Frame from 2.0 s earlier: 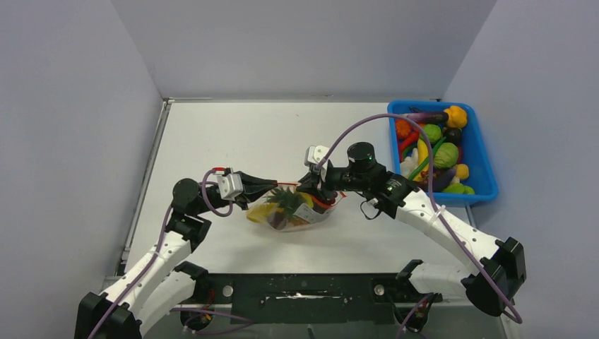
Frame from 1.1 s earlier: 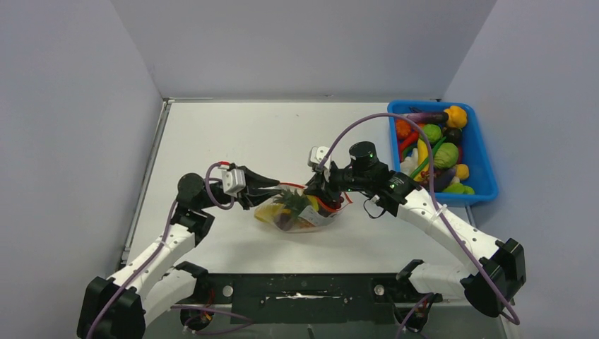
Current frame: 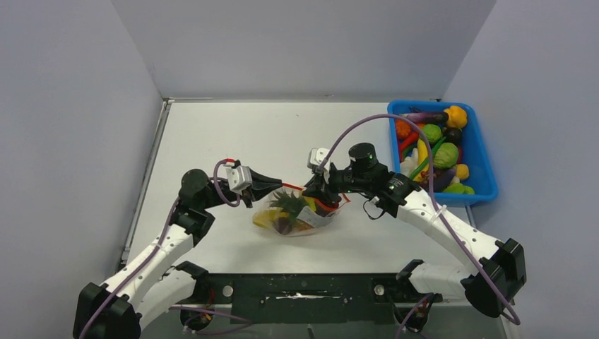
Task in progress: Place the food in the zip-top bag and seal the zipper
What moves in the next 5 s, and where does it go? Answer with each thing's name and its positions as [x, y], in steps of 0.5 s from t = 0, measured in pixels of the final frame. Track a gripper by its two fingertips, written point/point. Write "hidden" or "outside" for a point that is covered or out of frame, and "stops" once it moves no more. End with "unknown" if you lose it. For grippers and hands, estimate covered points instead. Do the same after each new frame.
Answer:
clear zip-top bag of toy fruit: [297, 211] [304, 208] [308, 211] [311, 213] [307, 211] [303, 209] [301, 208] [297, 199] [295, 198] [308, 191] [309, 183]
robot's left gripper: [281, 182]/[281, 182] [276, 180]/[276, 180] [274, 176]/[277, 187] [297, 171]/[297, 191] [300, 188]/[301, 189] [296, 194]/[296, 194] [296, 189]/[296, 189] [292, 181]/[292, 181] [291, 179]/[291, 179] [289, 175]/[289, 175] [294, 170]/[294, 170]
robot's right gripper: [304, 191]/[305, 189] [310, 191]/[311, 189] [316, 194]/[316, 192] [316, 195]/[317, 194] [313, 193]/[314, 192] [324, 183]/[332, 174] [344, 190]/[353, 188] [337, 195]/[343, 194] [335, 201]/[338, 201] [337, 173]/[337, 173] [345, 162]/[345, 162]

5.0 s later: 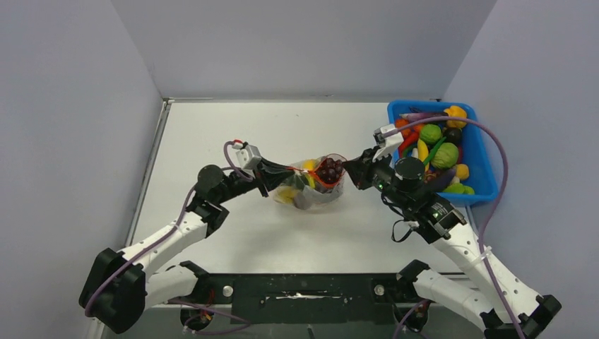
clear zip-top bag of toy fruit: [309, 183] [302, 192] [295, 201] [295, 199] [293, 202] [292, 201] [300, 201] [308, 204] [308, 205] stops
robot's left gripper: [294, 170]/[294, 170] [291, 174]/[291, 174] [292, 179]/[292, 179] [292, 180]/[292, 180] [291, 180]/[291, 180] [291, 180]/[291, 180] [281, 181]/[281, 181] [278, 181]/[278, 181] [271, 170]/[274, 182] [300, 177]/[302, 192] [298, 193]/[298, 193]
robot's right gripper: [345, 162]/[345, 162] [348, 172]/[349, 171] [335, 169]/[339, 164] [295, 184]/[299, 176] [295, 183]/[296, 180] [297, 184]/[298, 183] [300, 183]/[301, 182] [315, 189]/[316, 187] [319, 192]/[320, 191] [311, 190]/[312, 189] [327, 178]/[338, 170]

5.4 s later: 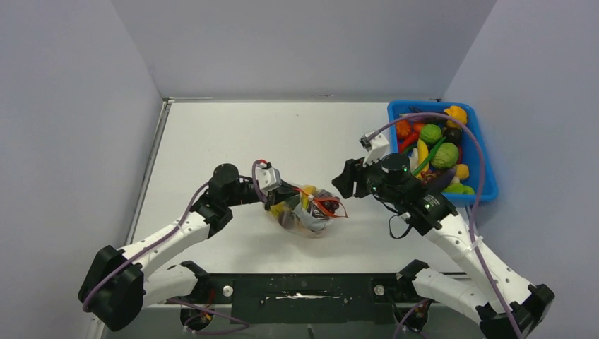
clear zip-top bag of toy fruit: [305, 210] [301, 207] [297, 204] [299, 205] [302, 207] [303, 207] [302, 206] [302, 203] [283, 206] [281, 203] [278, 197]
robot's left gripper: [299, 191]/[299, 191] [297, 187]/[297, 187] [297, 185]/[297, 185] [289, 183]/[289, 183] [278, 184]/[278, 184] [267, 165]/[273, 181] [303, 170]/[304, 188] [301, 185]/[301, 185] [277, 182]/[277, 182] [277, 182]/[277, 182] [278, 176]/[278, 176]
robot's right gripper: [334, 182]/[347, 177] [333, 193]/[342, 188] [310, 190]/[315, 181] [303, 189]/[304, 188] [315, 193]/[315, 192] [318, 192]/[318, 191] [308, 190]/[308, 189] [309, 187]/[309, 185] [327, 197]/[327, 197] [318, 185]/[329, 175] [311, 195]/[320, 183]

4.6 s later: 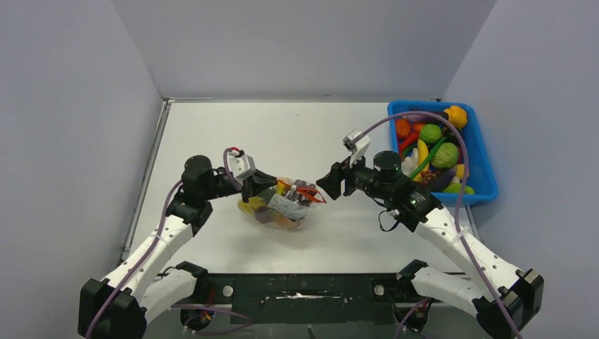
clear zip-top bag of toy fruit: [281, 202] [278, 196] [277, 195] [280, 200] [283, 204] [300, 197] [308, 187] [312, 184] [311, 188] [302, 193] [294, 196]
robot's left gripper: [277, 180]/[277, 180] [278, 177]/[278, 177] [278, 179]/[278, 179] [279, 180]/[279, 180] [278, 181]/[278, 181] [279, 182]/[279, 182] [295, 178]/[295, 178] [283, 152]/[283, 152] [290, 161]/[290, 161] [292, 169]/[292, 169] [291, 172]/[291, 172]
robot's right gripper: [318, 180]/[330, 171] [310, 198]/[318, 185] [308, 206]/[312, 196] [311, 217]/[316, 201] [310, 218]/[315, 205] [314, 204]/[315, 204] [322, 164]/[322, 164] [319, 166]/[319, 166] [331, 177]/[331, 177] [334, 181]/[340, 170] [315, 172]/[322, 157]

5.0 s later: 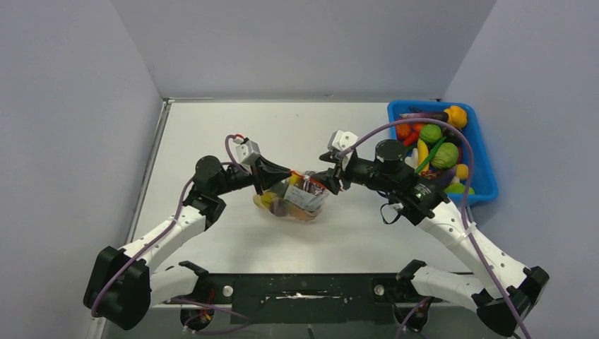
clear zip-top bag of toy fruit: [294, 196] [292, 197] [289, 198] [290, 198] [291, 199] [293, 200] [296, 203] [297, 203] [297, 202] [292, 199] [280, 208]
robot's left gripper: [291, 172]/[291, 172] [291, 174]/[291, 174] [291, 175]/[291, 175] [291, 176]/[291, 176] [291, 176]/[291, 176] [287, 176]/[287, 176] [285, 180]/[285, 180] [284, 184]/[284, 184] [284, 185]/[284, 185] [279, 178]/[279, 178] [282, 190]/[282, 190]
robot's right gripper: [312, 173]/[319, 159] [304, 175]/[308, 166] [301, 179]/[306, 166] [301, 181]/[305, 170] [301, 181]/[304, 172] [302, 179]/[302, 178] [305, 181]/[305, 180] [312, 186]/[312, 184] [320, 186]/[320, 185] [337, 184]/[342, 172] [324, 175]/[326, 159]

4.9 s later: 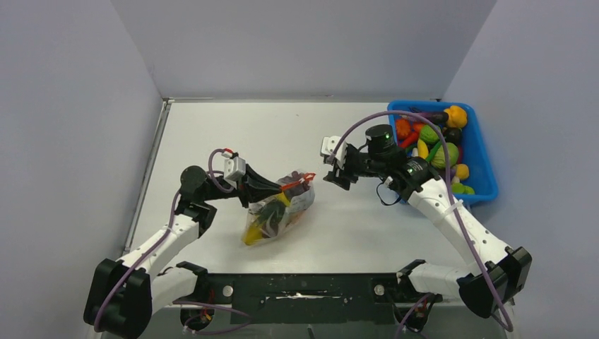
clear zip-top bag of toy fruit: [279, 208] [288, 212] [283, 213] [281, 210] [281, 204] [283, 197] [280, 196] [283, 196] [291, 184] [301, 173] [310, 172]
robot's left gripper: [282, 189]/[282, 189] [282, 192]/[282, 192] [283, 192]/[283, 192] [280, 184]/[280, 184] [272, 177]/[272, 177] [270, 171]/[270, 171] [270, 171]/[270, 171] [260, 168]/[260, 168] [248, 143]/[259, 148] [232, 142]/[250, 145] [228, 148]/[245, 145]
robot's right gripper: [324, 176]/[327, 160] [308, 192]/[305, 175] [304, 190]/[302, 183] [310, 185]/[309, 184] [324, 185]/[324, 184] [336, 181]/[336, 180] [336, 186]/[337, 185] [320, 200]/[320, 199] [337, 167]/[337, 167] [342, 152]/[348, 149] [344, 145]/[365, 137]

